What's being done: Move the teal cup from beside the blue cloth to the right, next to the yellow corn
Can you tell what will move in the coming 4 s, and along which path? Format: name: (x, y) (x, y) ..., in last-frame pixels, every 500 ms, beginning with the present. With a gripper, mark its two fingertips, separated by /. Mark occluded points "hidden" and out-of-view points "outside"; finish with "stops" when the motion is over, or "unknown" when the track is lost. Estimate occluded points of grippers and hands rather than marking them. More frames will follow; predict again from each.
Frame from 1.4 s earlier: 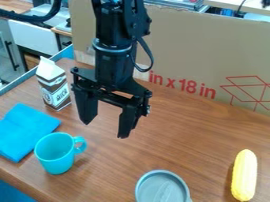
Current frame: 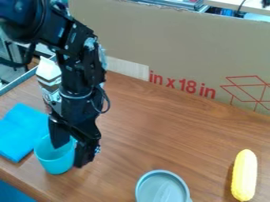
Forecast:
teal cup: (58, 153) (55, 152) (53, 152) (87, 137) (147, 111) (180, 127) (189, 135) (189, 138) (189, 138)
black robot gripper: (58, 148)/(80, 167) (56, 152)/(72, 166) (54, 157)/(64, 166) (89, 144)/(96, 151) (149, 120)/(154, 125) (180, 137)/(187, 142) (189, 146)/(197, 152) (182, 126)/(202, 135) (113, 121)/(142, 133)

